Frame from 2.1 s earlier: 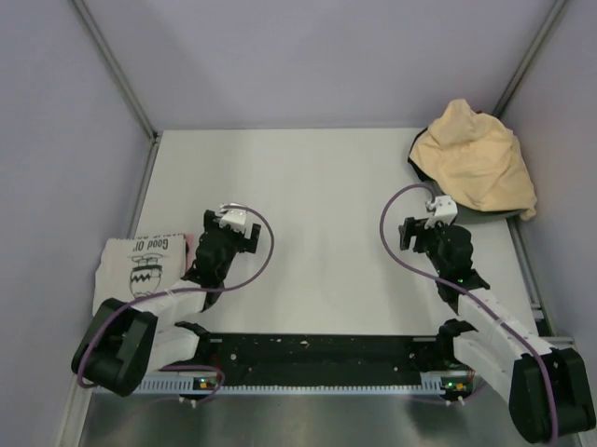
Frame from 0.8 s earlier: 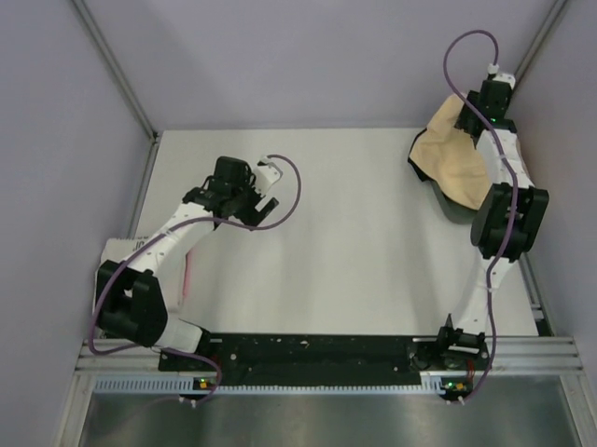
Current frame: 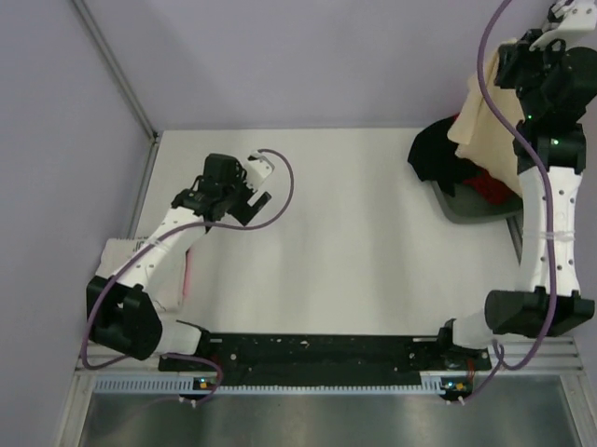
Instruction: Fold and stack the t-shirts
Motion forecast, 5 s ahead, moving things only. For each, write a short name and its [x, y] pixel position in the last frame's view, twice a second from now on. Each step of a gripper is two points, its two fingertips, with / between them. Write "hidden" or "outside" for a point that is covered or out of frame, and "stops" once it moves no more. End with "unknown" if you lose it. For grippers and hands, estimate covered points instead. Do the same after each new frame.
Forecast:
pale yellow t-shirt: [499, 126] [344, 195] [333, 229] [351, 220] [352, 219] [353, 215] [353, 196] [290, 140] [293, 175] [306, 206] [322, 219]
robot's left gripper: [228, 187]/[251, 209] [173, 179]/[206, 189] [166, 178]/[199, 187] [249, 209]/[264, 233] [300, 240]/[305, 263] [288, 237]/[288, 237] [250, 235]/[250, 235] [169, 123]/[169, 123] [268, 213]/[268, 213] [322, 268]/[318, 294] [218, 202]/[227, 226]
robot's right gripper: [499, 45]/[500, 45] [424, 41]/[424, 39] [339, 118]/[341, 118] [363, 165]/[385, 164] [364, 276]/[386, 274] [372, 261]/[373, 261] [413, 148]/[414, 148] [356, 46]/[357, 46] [354, 102]/[354, 102] [386, 137]/[404, 137] [382, 199]/[404, 198]

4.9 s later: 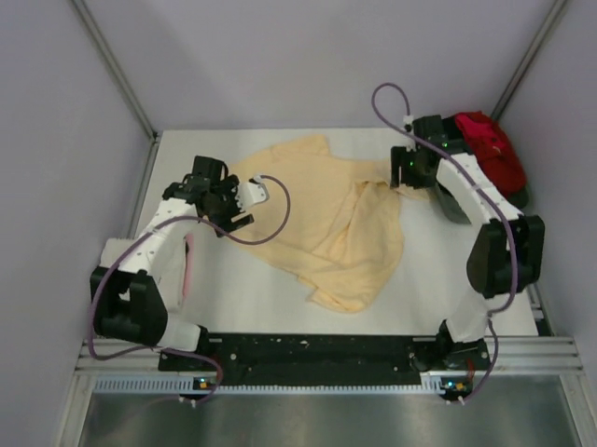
pale yellow t-shirt: [322, 219] [321, 218] [320, 213] [325, 214] [325, 214] [325, 214] [325, 214] [326, 212] [333, 195] [348, 192] [353, 254]
robot's left gripper: [225, 204]/[235, 228] [206, 202]/[210, 225] [225, 237]/[226, 246] [228, 249]/[228, 272] [213, 241]/[216, 263] [215, 251]/[216, 260] [218, 255]/[218, 255] [219, 255]/[219, 255] [213, 221]/[213, 221] [161, 156]/[161, 156] [130, 182]/[130, 182]
robot's right gripper: [391, 187]/[412, 187] [369, 268]/[389, 266] [388, 230]/[389, 230] [408, 212]/[424, 215] [390, 265]/[406, 271] [375, 266]/[386, 273] [381, 267]/[395, 272] [373, 273]/[381, 277] [405, 230]/[406, 231] [549, 154]/[550, 154] outside

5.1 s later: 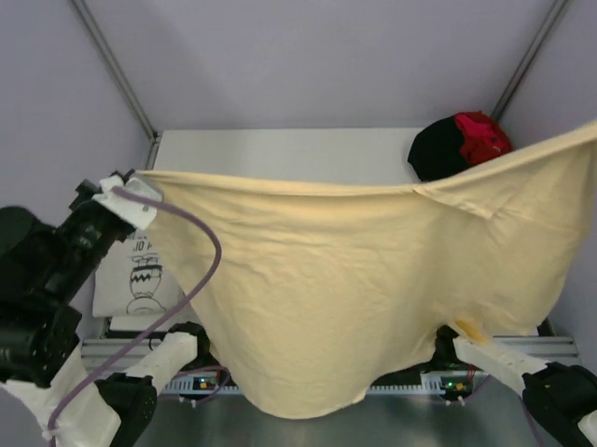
pale yellow t-shirt: [354, 270] [315, 182] [307, 148] [313, 156] [299, 211] [298, 198] [298, 193] [298, 190] [303, 185] [319, 182] [327, 184]
robot's left gripper: [137, 167]/[137, 167] [156, 92]/[156, 92] [137, 29]/[137, 29] [184, 192]/[184, 192] [185, 274]/[185, 274] [183, 236]/[183, 236] [188, 230]/[188, 230] [188, 216]/[188, 216] [184, 203]/[184, 203] [178, 175]/[178, 175] [162, 131]/[162, 131]
robot's right gripper: outside [435, 32]/[436, 32] outside [424, 202]/[425, 202] [394, 274]/[394, 274] [386, 214]/[387, 214] [384, 188]/[384, 188] [386, 186]/[387, 185] [392, 187]/[393, 186] [463, 154]/[464, 154] [481, 106]/[482, 106]

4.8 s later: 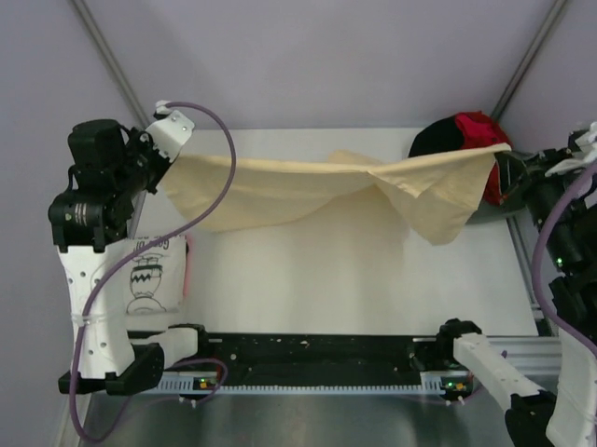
pale yellow t-shirt: [331, 191] [323, 156] [326, 57] [334, 154] [316, 195] [314, 191] [315, 187] stops
robot's left gripper: [159, 156]/[159, 156] [179, 62]/[179, 62] [156, 3]/[156, 3] [180, 143]/[180, 143] [195, 246]/[195, 246] [202, 210]/[202, 210] [207, 202]/[207, 202] [200, 176]/[205, 182] [199, 182]/[210, 196] [203, 213]/[208, 229] [204, 224]/[204, 224]
robot's right gripper: [499, 145]/[501, 145] [452, 37]/[453, 37] outside [453, 179]/[454, 179] [416, 234]/[417, 234] [404, 198]/[405, 198] [406, 184]/[407, 183] [397, 171]/[397, 171] [392, 152]/[409, 152] [399, 225]/[413, 226] [413, 235]/[414, 236]

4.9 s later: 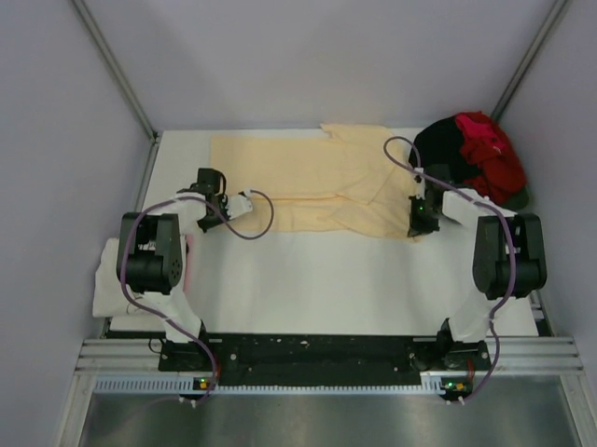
pale yellow t-shirt: [315, 183] [319, 199] [325, 213] stops
robot's left gripper: [206, 224]/[206, 224] [199, 241]/[199, 241] [193, 257]/[198, 271] [205, 229]/[209, 240] [209, 226]/[212, 232] [203, 207]/[209, 212] [201, 216]/[210, 222] [215, 249]/[222, 259] stops
robot's right gripper: [410, 235]/[411, 235] [427, 249]/[428, 249] [438, 263]/[452, 263] [416, 225]/[424, 225] [401, 242]/[402, 243] [404, 242]/[406, 242] [388, 228]/[400, 231] [381, 235]/[386, 237] [383, 231]/[384, 231] [363, 205]/[363, 205] [350, 196]/[351, 196]

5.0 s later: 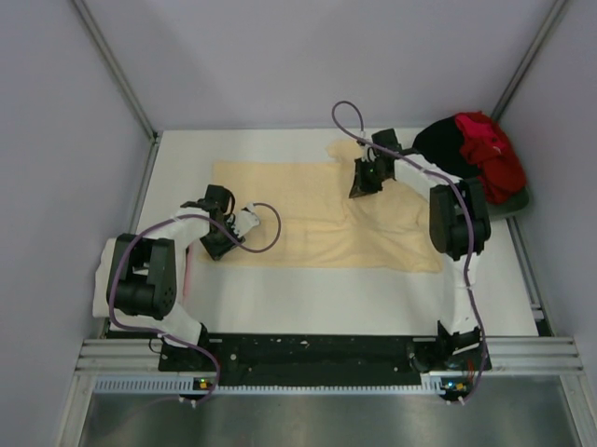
pale yellow t-shirt: [326, 212] [326, 212] [326, 212] [325, 212] [328, 219] [328, 239] [330, 249] stops
robot's left gripper: [212, 249]/[219, 258] [212, 249]/[219, 260] [209, 248]/[218, 271] [216, 262]/[216, 262] [213, 268]/[213, 268] [208, 291]/[208, 291] [203, 255]/[208, 272] [196, 188]/[210, 199] [203, 194]/[217, 202] [211, 204]/[219, 209] [214, 203]/[214, 203]
robot's right gripper: [349, 197]/[350, 197] [333, 194]/[347, 193] [411, 217]/[436, 227] [424, 257]/[442, 273] [443, 263]/[444, 264] [450, 277]/[451, 278] [492, 241]/[508, 273] [412, 143]/[438, 146] [380, 165]/[401, 161] [372, 175]/[386, 172] [379, 174]/[380, 173]

